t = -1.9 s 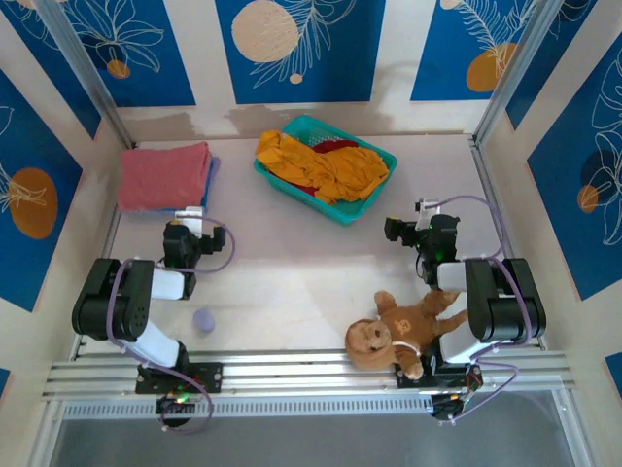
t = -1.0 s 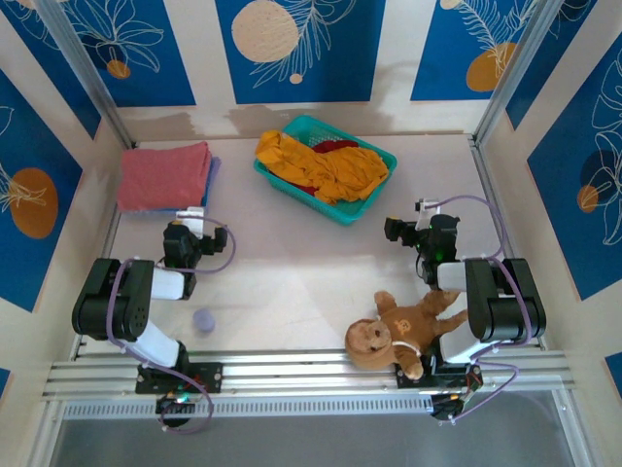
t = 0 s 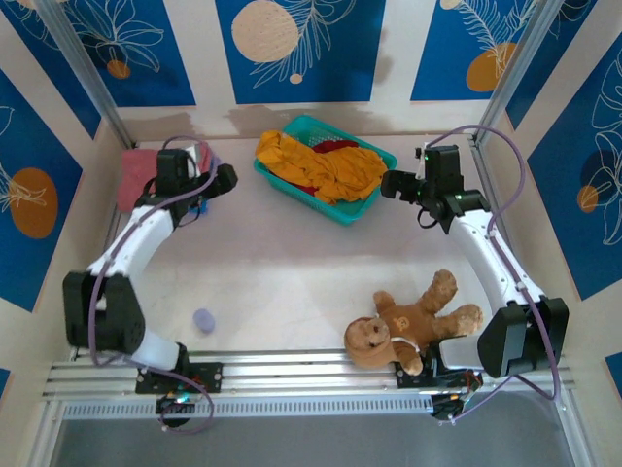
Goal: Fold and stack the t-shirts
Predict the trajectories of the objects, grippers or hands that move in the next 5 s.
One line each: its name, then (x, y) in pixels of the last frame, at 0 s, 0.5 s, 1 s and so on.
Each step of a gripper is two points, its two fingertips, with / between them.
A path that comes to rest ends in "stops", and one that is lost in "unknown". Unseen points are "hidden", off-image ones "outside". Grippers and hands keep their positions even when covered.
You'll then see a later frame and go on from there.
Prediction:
orange t-shirt: (323, 168) (326, 168) (348, 169) (377, 173) (378, 179) (380, 185) (393, 173) (408, 178) (423, 182) (428, 183) (430, 183)
teal plastic basket: (326, 169) (329, 169) (350, 170) (383, 175) (387, 182) (392, 189) (408, 182) (420, 184) (432, 186) (436, 187) (437, 187)
dark red t-shirt: (322, 168) (325, 168) (346, 169) (376, 174) (381, 180) (386, 187) (403, 183) (413, 186) (424, 188) (428, 189) (429, 189)
robot's left gripper: (203, 186)/(232, 175) (256, 164)/(275, 150) (303, 156)/(321, 144) (313, 168)/(333, 155) (288, 180)/(308, 165) (330, 202)/(349, 187) (361, 178)/(379, 163) (376, 180)/(392, 164) (396, 199)/(413, 183) (380, 185)/(402, 173) (335, 201)/(363, 197)
robot's right gripper: (390, 181)/(425, 186) (395, 195)/(427, 204) (392, 196)/(422, 206) (376, 187)/(404, 197) (366, 213)/(393, 226) (368, 208)/(389, 227) (391, 204)/(414, 225) (391, 199)/(413, 220) (394, 201)/(416, 223) (421, 200)/(443, 217) (425, 178)/(443, 187)

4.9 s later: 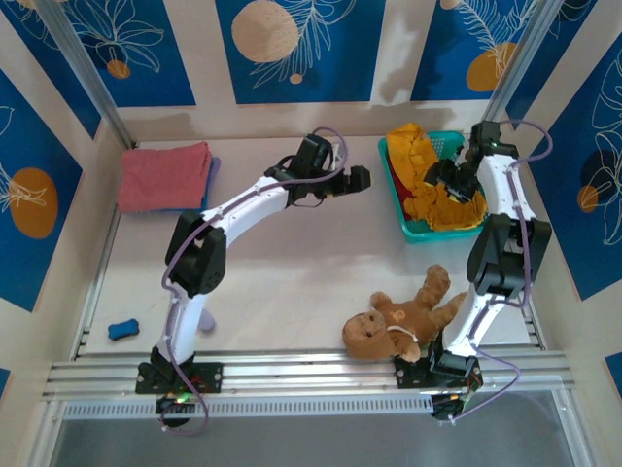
orange t-shirt: (430, 183) (430, 183) (430, 183) (427, 181) (387, 170) (343, 212) (331, 245) (331, 245) (332, 245) (330, 243) (304, 223)
robot's left gripper: (343, 189)/(370, 183) (326, 214)/(354, 211) (318, 213)/(348, 211) (292, 213)/(323, 209) (238, 217)/(267, 207) (204, 240)/(232, 226) (221, 264)/(247, 255) (248, 289)/(263, 289) (260, 291)/(272, 292) (267, 290)/(267, 290) (204, 203)/(204, 203)
robot's right gripper: (428, 184)/(447, 195) (413, 169)/(424, 173) (422, 170)/(423, 171) (422, 143)/(423, 143) (382, 78)/(383, 78) (271, 122)/(305, 112) (299, 199)/(331, 201) (348, 191)/(380, 200) (367, 189)/(397, 202) (380, 189)/(410, 203) (379, 194)/(409, 208)

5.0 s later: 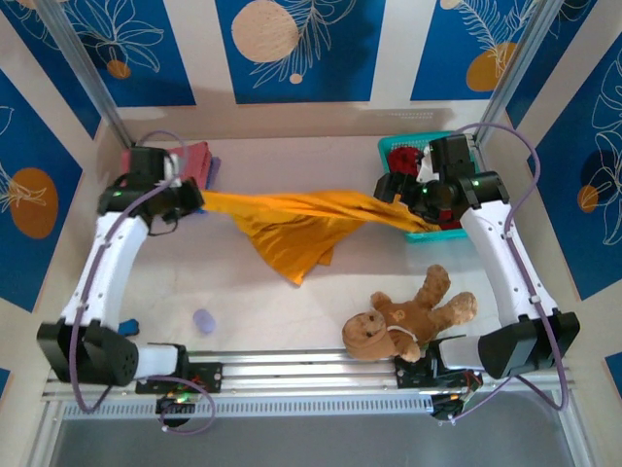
orange t-shirt: (304, 223) (255, 236) (246, 239) (247, 239) (252, 241) (259, 244) (264, 246) (264, 247) stops
robot's left gripper: (202, 202)/(202, 202) (138, 213)/(138, 213) (150, 225)/(150, 225) (155, 231)/(155, 231) (156, 231)/(156, 231) (153, 219)/(153, 219) (157, 214)/(157, 214) (160, 218)/(160, 218) (166, 222)/(166, 222) (166, 221)/(166, 221) (176, 218)/(176, 218)
robot's right gripper: (379, 195)/(409, 208) (352, 213)/(383, 221) (335, 238)/(355, 241) (318, 260)/(333, 260) (326, 252)/(327, 252) (339, 248)/(340, 248) (341, 217)/(349, 218) (344, 246)/(354, 246) (348, 257)/(356, 257) (349, 258)/(352, 258) (360, 254)/(360, 254)

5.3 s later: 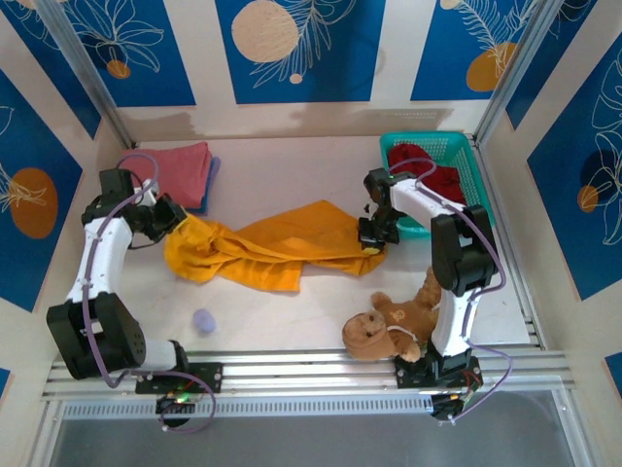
orange t-shirt: (274, 247) (271, 241) (244, 209) (244, 194) (264, 201) (269, 215) (274, 227) stops
robot's left gripper: (186, 218)/(186, 218) (178, 193)/(178, 193) (148, 132)/(148, 132) (94, 84)/(94, 84) (45, 67)/(45, 67) (165, 83)/(165, 83) (183, 125)/(204, 114) (171, 174)/(195, 164) (186, 254)/(207, 243) (173, 276)/(189, 263) (166, 278)/(175, 270)
robot's right gripper: (368, 251)/(368, 251) (364, 237)/(365, 237) (381, 177)/(381, 177) (407, 148)/(408, 148) (446, 127)/(447, 126) (405, 113)/(406, 113) (376, 135)/(394, 137) (376, 211)/(395, 216) (378, 276)/(390, 278) (384, 281)/(394, 283) (390, 278)/(397, 280)

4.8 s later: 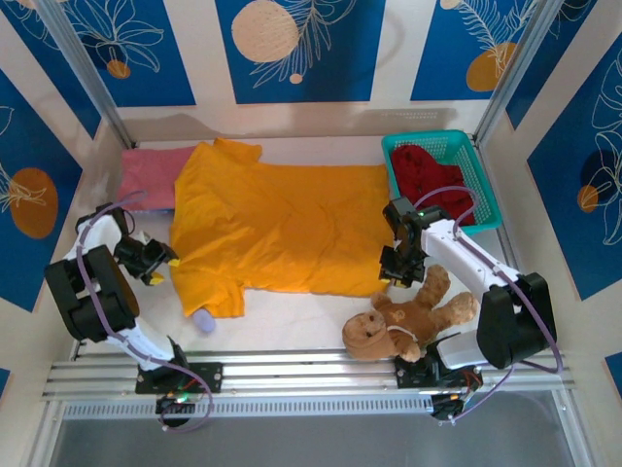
robot's left gripper: (164, 278)/(176, 266) (167, 279)/(173, 273) (172, 280)/(176, 277) (174, 273)/(174, 273) (166, 234)/(166, 234) (167, 234)/(167, 234) (168, 236)/(168, 236) (169, 238)/(169, 238) (170, 237)/(170, 237) stops
robot's right gripper: (387, 281)/(396, 284) (395, 273)/(401, 276) (401, 268)/(407, 271) (388, 278)/(397, 281) (376, 291)/(384, 292) (362, 268)/(372, 269) (365, 264)/(375, 265) (368, 264)/(369, 264) (353, 245)/(364, 246) (370, 271)/(381, 272) (380, 281)/(382, 281)

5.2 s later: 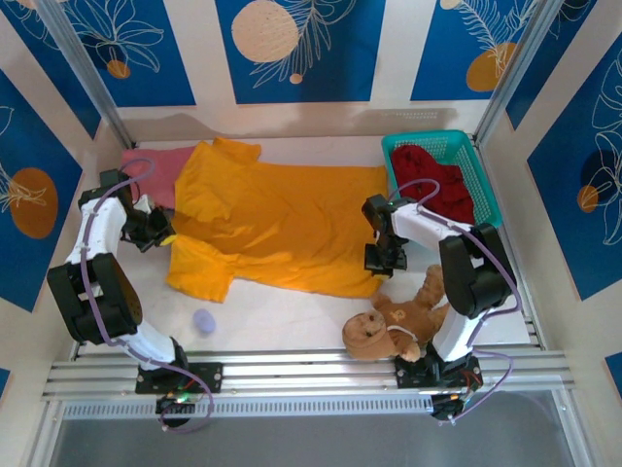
robot's left gripper: (174, 238)/(174, 238) (169, 222)/(169, 222) (170, 223)/(170, 223) (172, 228)/(172, 228) stops
robot's right gripper: (380, 277)/(380, 277) (357, 243)/(359, 243) (359, 243)/(370, 244) (363, 256)/(371, 257) (353, 251)/(362, 252) (358, 248)/(367, 249) (358, 258)/(365, 259) (355, 260)/(359, 261) (357, 262)/(363, 263) (361, 261)/(362, 261) (368, 251)/(369, 251)

